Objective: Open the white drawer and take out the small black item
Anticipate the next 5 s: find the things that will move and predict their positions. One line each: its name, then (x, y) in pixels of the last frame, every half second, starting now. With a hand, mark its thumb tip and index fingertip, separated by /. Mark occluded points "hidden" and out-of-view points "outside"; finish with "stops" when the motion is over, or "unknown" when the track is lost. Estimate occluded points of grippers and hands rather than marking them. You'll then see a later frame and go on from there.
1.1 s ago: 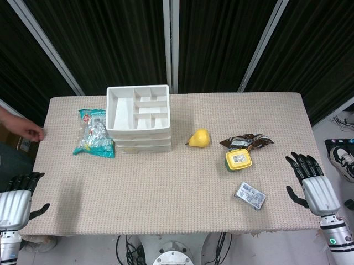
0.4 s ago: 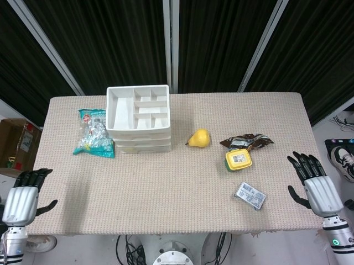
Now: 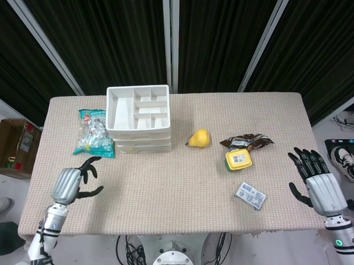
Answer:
translucent white drawer: (140, 120) (140, 120) (140, 120) (140, 120) (141, 119) (140, 123) (140, 126) (140, 126) (140, 126) (140, 129) (141, 137)
small yellow item: hidden hidden hidden hidden hidden hidden (127, 133) (126, 132) hidden hidden (126, 146)
left robot hand: (103, 187)/(101, 158) (139, 168)/(139, 145) (147, 160)/(146, 139) (149, 155)/(149, 137) (150, 153)/(151, 137) (146, 156)/(149, 145) (140, 161)/(144, 151) (132, 155)/(136, 141) (129, 149)/(134, 135) (129, 155)/(135, 141) (130, 165)/(137, 154)

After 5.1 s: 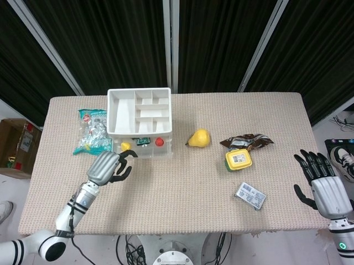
translucent white drawer: (142, 138) (143, 144) stops
small black-green item: (143, 140) (143, 146) (143, 147) (142, 146) (142, 146) (142, 146) (142, 146) (140, 144) (138, 143) (138, 153) (150, 183)
small yellow item: (126, 146) (132, 156) (132, 158) (131, 158) (131, 158) (131, 158) hidden hidden hidden hidden (125, 156)
small red item: (159, 142) (160, 148) (161, 149) (160, 147) stops
left robot hand: (131, 167)/(137, 156) (131, 173)/(138, 163) (130, 179)/(138, 163) (127, 172)/(135, 151) (129, 155)/(136, 138) (138, 155)/(145, 137) (139, 155)/(147, 139) (139, 152)/(147, 139) (138, 148)/(143, 138) (138, 159)/(143, 149) (149, 187)/(157, 179)
right robot hand: (295, 185)/(294, 155) (294, 186)/(294, 156) (295, 186)/(295, 155) (296, 186)/(296, 156) (298, 186)/(298, 156) stops

